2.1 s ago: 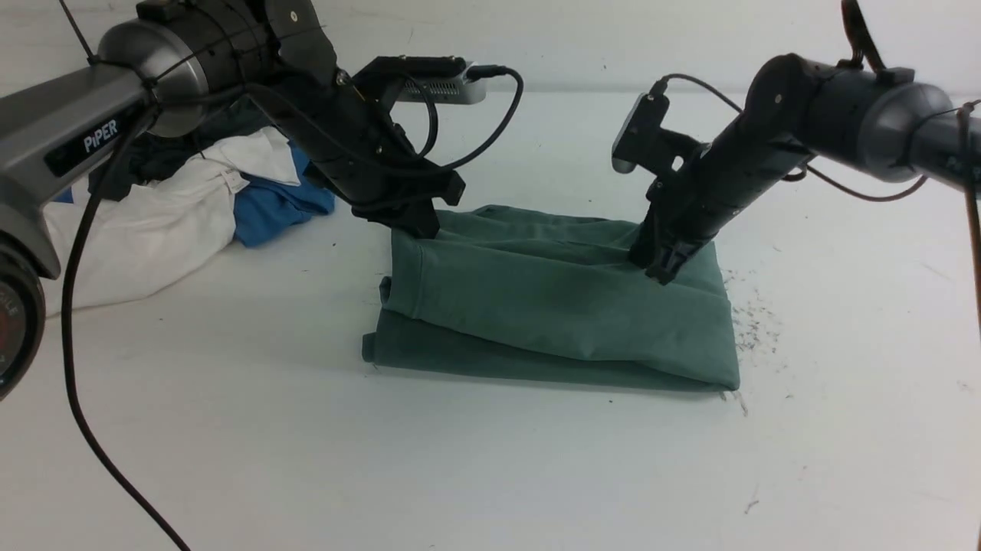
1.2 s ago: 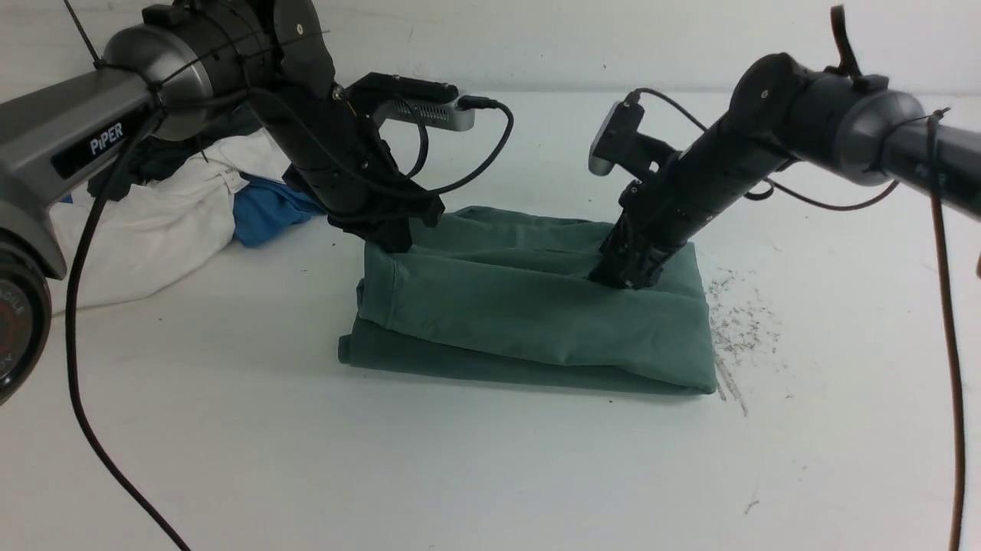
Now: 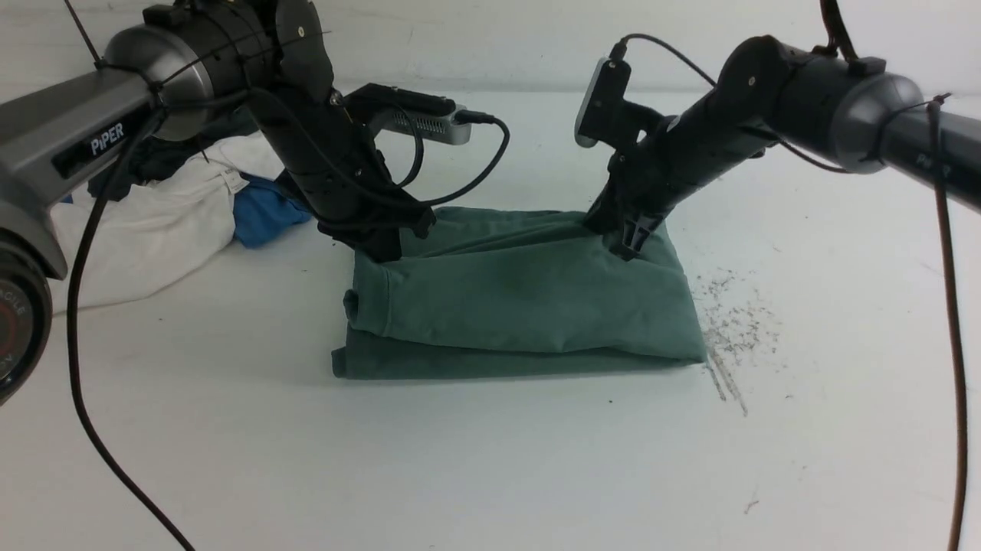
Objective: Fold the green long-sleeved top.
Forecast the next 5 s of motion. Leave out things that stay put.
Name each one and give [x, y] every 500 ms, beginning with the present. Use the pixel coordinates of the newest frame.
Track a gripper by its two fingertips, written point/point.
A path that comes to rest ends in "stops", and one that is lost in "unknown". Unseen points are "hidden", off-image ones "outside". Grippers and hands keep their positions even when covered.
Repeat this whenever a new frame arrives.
green long-sleeved top: [518, 295] [503, 283] [501, 283] [489, 282] [481, 282] [475, 287] [465, 295] [460, 298] [481, 309] [537, 334] [590, 384]
robot's left gripper: [386, 261]/[388, 262] [384, 275]/[386, 276] [327, 222]/[364, 236] [387, 227]/[420, 237] [403, 274]/[418, 279] [415, 304]/[415, 304] [400, 380]/[400, 380] [394, 349]/[394, 349] [380, 405]/[380, 405] [355, 326]/[355, 326] [341, 301]/[341, 301]
robot's right gripper: [594, 222]/[595, 221] [577, 180]/[578, 179] [576, 183]/[576, 182] [563, 159]/[564, 159] [530, 185]/[550, 163] [625, 158]/[631, 156] [647, 241]/[647, 241] [577, 257]/[577, 257] [611, 318]/[611, 318] [667, 388]/[667, 388] [737, 437]/[738, 436]

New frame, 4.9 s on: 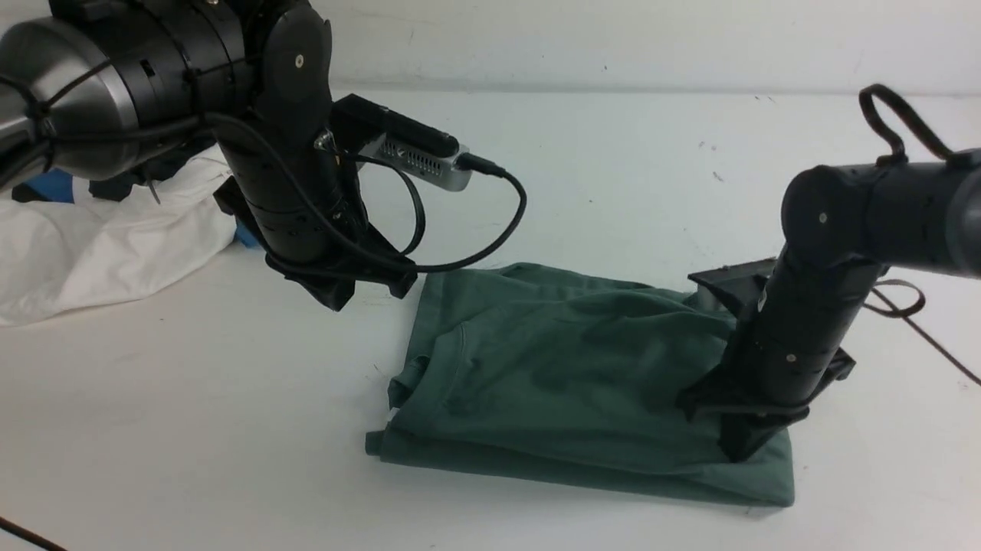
green long-sleeved top: [590, 384] [590, 384] [590, 384] [590, 384] [590, 384] [590, 384] [590, 384] [590, 384] [586, 385] [564, 387] [537, 386]
robot's left gripper: [337, 297]/[337, 297] [367, 294]/[367, 294] [443, 326]/[443, 326] [452, 335]/[452, 335] [444, 293]/[444, 293] [407, 255]/[408, 255] [442, 316]/[480, 318] [474, 342]/[478, 342] [439, 351]/[442, 351] [402, 364]/[405, 365] [342, 322]/[384, 330]
robot's right gripper: [732, 454]/[732, 454] [736, 319]/[736, 319] [703, 337]/[703, 337] [674, 305]/[675, 305] [739, 250]/[739, 250] [773, 226]/[773, 226] [775, 200]/[775, 200] [775, 200]/[775, 200] [772, 200]/[772, 200] [754, 273]/[754, 273] [751, 263]/[760, 258]

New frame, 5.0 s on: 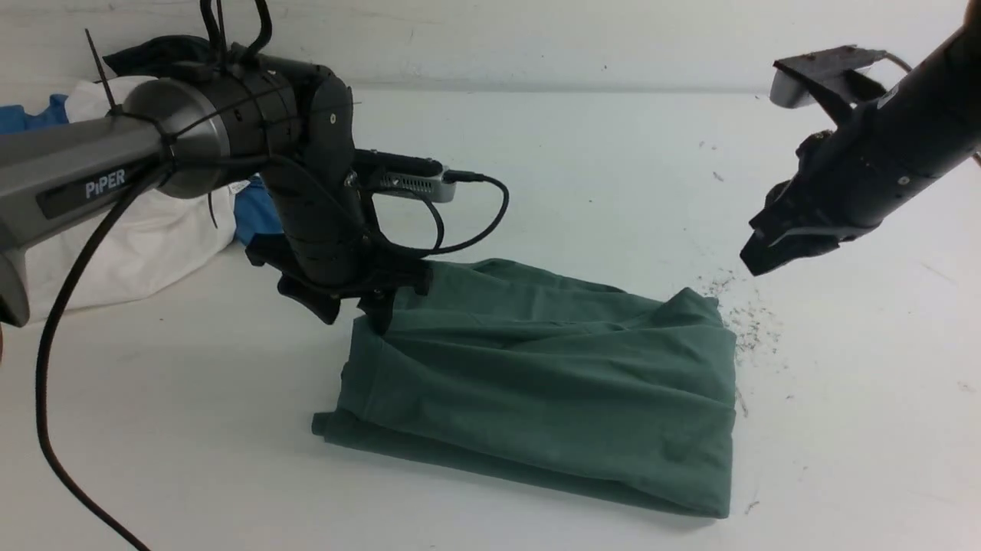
green long-sleeved top: [537, 386] [530, 384] [530, 384] [537, 383] [524, 363] stops
robot's left gripper: [342, 322]/[384, 330] [325, 271]/[357, 279] [480, 413]/[480, 413] [509, 432]/[509, 432] [514, 430]/[514, 430] [507, 415]/[507, 415] [459, 354]/[459, 354] [357, 357]/[357, 357] [305, 244]/[305, 244] [11, 130]/[11, 130] outside
robot's right gripper: [751, 263]/[760, 258] [674, 327]/[711, 296] [684, 360]/[706, 327] [700, 341]/[702, 339] [680, 258]/[681, 256] [677, 253]/[695, 228] [676, 257]/[684, 255] [638, 296]/[638, 296] [703, 228]/[703, 228] outside outside

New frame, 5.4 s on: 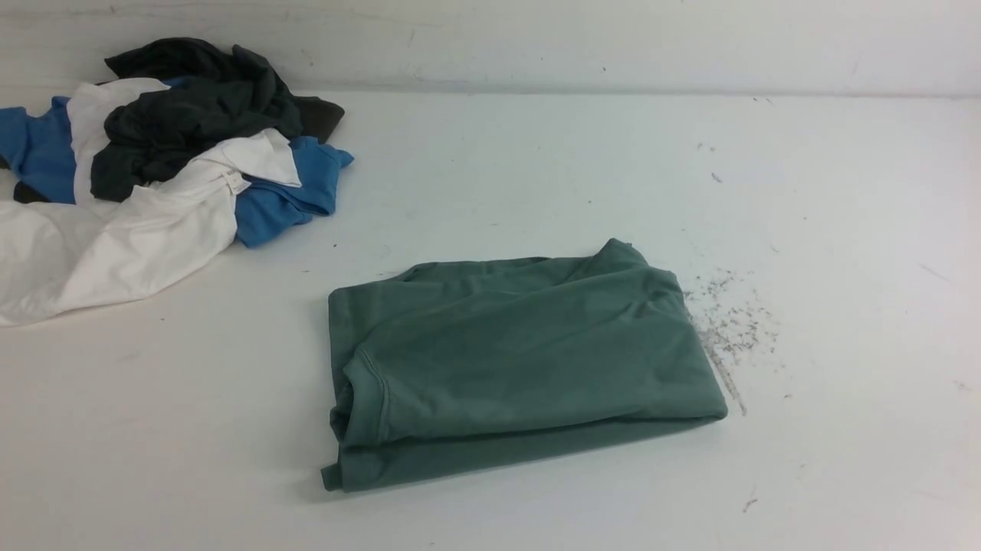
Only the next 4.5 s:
robot's left gripper: outside outside outside [35, 519]/[35, 519] [47, 549]/[47, 549] stops

